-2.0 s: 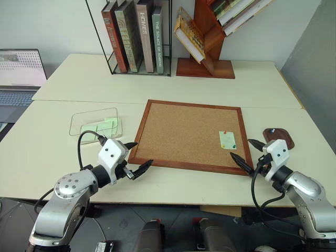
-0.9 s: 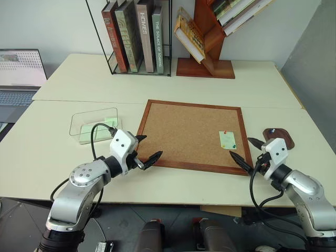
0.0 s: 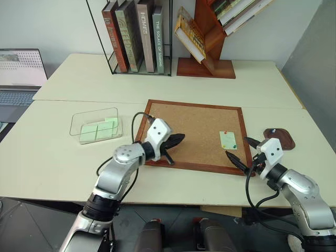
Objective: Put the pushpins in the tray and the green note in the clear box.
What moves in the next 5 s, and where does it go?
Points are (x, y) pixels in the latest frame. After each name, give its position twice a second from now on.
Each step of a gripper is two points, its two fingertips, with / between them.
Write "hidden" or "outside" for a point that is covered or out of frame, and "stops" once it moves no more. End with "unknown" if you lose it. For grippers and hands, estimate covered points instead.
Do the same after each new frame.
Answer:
red pushpin: (225, 132) (225, 132) (225, 132) (225, 132) (224, 126) (236, 120) hidden hidden hidden (280, 132) (280, 132)
left gripper: (184, 135)/(185, 136) (193, 145)/(194, 146) stops
right gripper: (225, 151)/(244, 138) (219, 142)/(235, 130) (219, 135)/(232, 126) (223, 132)/(227, 128) (222, 125)/(224, 124) (235, 120)/(236, 119) (270, 138)/(271, 136) (270, 140)/(272, 137) (251, 144)/(260, 138) (230, 147)/(242, 140) (230, 145)/(236, 141)

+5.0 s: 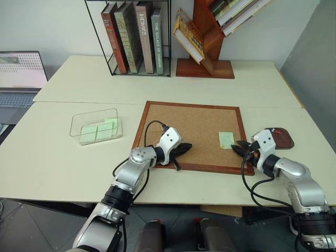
green pushpin: (234, 146) (234, 146) (243, 132) hidden hidden hidden (277, 133) stops
green paper note: (227, 140) (227, 140) (227, 140) (227, 140) (227, 140) (227, 140) (227, 140) (227, 140) (228, 141) (227, 131) (220, 128)
left gripper: (192, 144)/(193, 145) (192, 144)/(193, 145) (192, 144)/(193, 145) (192, 144)/(193, 145) (192, 144)/(193, 145) (192, 144)/(193, 145) (192, 144)/(193, 145) (192, 144)/(193, 145) (192, 144)/(193, 145) (192, 143)/(193, 144) (187, 126)/(191, 129)
right gripper: (230, 145)/(236, 141) (231, 145)/(233, 144) (242, 132)/(243, 130) (268, 137)/(270, 136) (275, 138)/(282, 134) (260, 141)/(273, 131) (224, 144)/(238, 134) (221, 145)/(229, 138) (220, 144)/(222, 143) (219, 137)/(220, 135) (213, 137)/(214, 135)

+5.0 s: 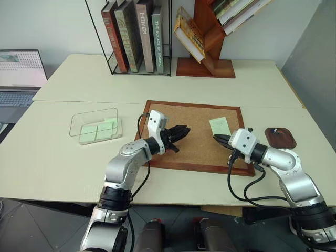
green paper note: (220, 128) (215, 122) (208, 124) (206, 124) (204, 124) (195, 124) (194, 130) (197, 134) (196, 134) (195, 134) (158, 117)
left gripper: (187, 126)/(191, 129) (195, 125)/(206, 127) (198, 123)/(214, 123) (210, 122)/(212, 123) (208, 123)/(209, 123) (200, 122)/(201, 122) (199, 129)/(200, 129) (202, 132)/(203, 133) (201, 133)/(202, 133) (200, 132)/(201, 133) (162, 115)/(163, 116)
right gripper: (213, 137)/(214, 135) (208, 133)/(209, 131) (202, 136)/(203, 134) (200, 137)/(200, 135) (199, 137)/(200, 135) (206, 137)/(207, 135) (268, 135)/(269, 133) (273, 138)/(275, 136) (269, 140)/(287, 133) (281, 133)/(302, 128) (237, 129)/(255, 116)

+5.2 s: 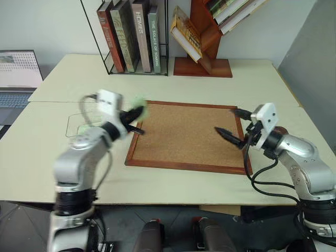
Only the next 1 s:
green paper note: (140, 109) (87, 112) (92, 126)
left gripper: (143, 107)/(144, 108) (90, 110)/(92, 111) (77, 112)/(92, 111)
right gripper: (214, 128)/(230, 110) (189, 139)/(198, 117) (183, 143)/(192, 120)

